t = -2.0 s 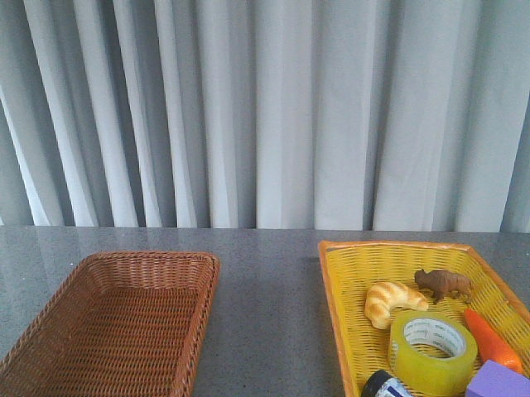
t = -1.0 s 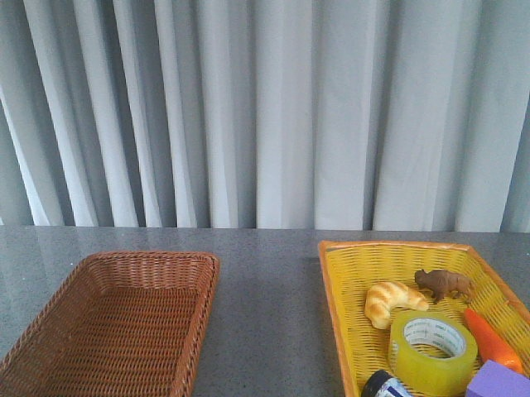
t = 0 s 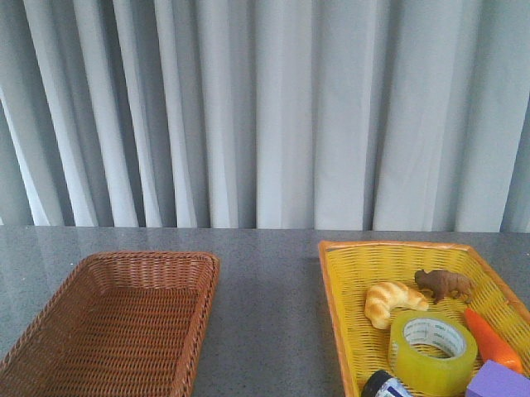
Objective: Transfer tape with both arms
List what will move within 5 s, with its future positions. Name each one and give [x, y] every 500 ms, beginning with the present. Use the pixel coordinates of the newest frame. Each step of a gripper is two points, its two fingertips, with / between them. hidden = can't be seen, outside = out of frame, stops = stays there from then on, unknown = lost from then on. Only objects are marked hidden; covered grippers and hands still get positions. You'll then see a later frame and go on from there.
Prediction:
yellow tape roll: [432, 352] [432, 352] [432, 352] [432, 352] [432, 352] [404, 295] [331, 212] [258, 345] [260, 369] stops
robot's right gripper: outside outside [480, 260]/outside [444, 332]/[487, 328] [442, 348]/[471, 346] [452, 300]/[466, 298] [327, 192]/[338, 189] [269, 336]/[278, 331] [272, 351]/[282, 344] [270, 308]/[286, 298] [326, 178]/[343, 168]

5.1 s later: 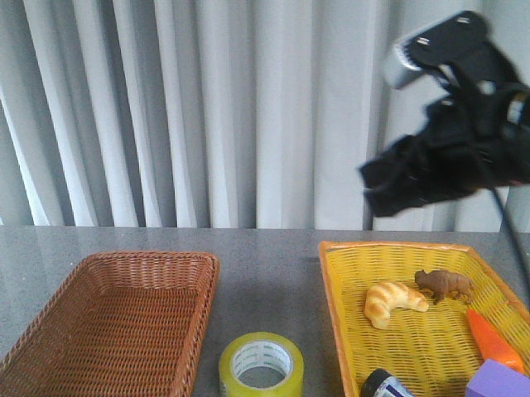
yellow tape roll: [262, 372] [262, 372] [262, 372] [262, 372] [262, 372] [262, 372] [262, 372] [265, 374] [245, 271] [127, 287] [109, 330]
robot's left gripper: outside outside outside [129, 229]/[153, 244] [242, 270]/[258, 291] [251, 318]/[265, 339] [252, 346]/[265, 367] [255, 347]/[262, 358] [232, 242]/[240, 252] [84, 247]/[94, 253] [93, 310]/[103, 316]
robot's right gripper: [365, 175]/[382, 164] outside outside outside outside outside stops

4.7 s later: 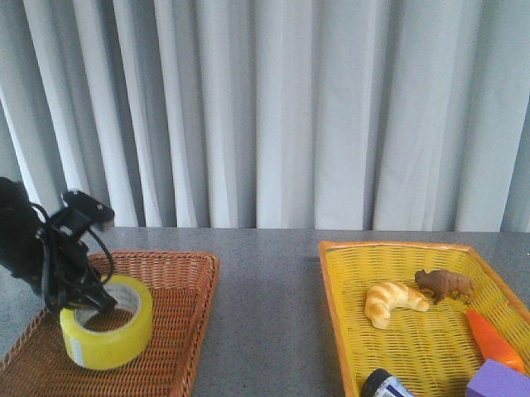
yellow tape roll: [107, 323] [111, 335] [114, 348] stops
robot's left gripper: [87, 295]/[97, 301] [93, 311]/[102, 317] [90, 311]/[106, 319] [78, 278]/[95, 284] [26, 224]/[26, 224] outside outside outside outside stops

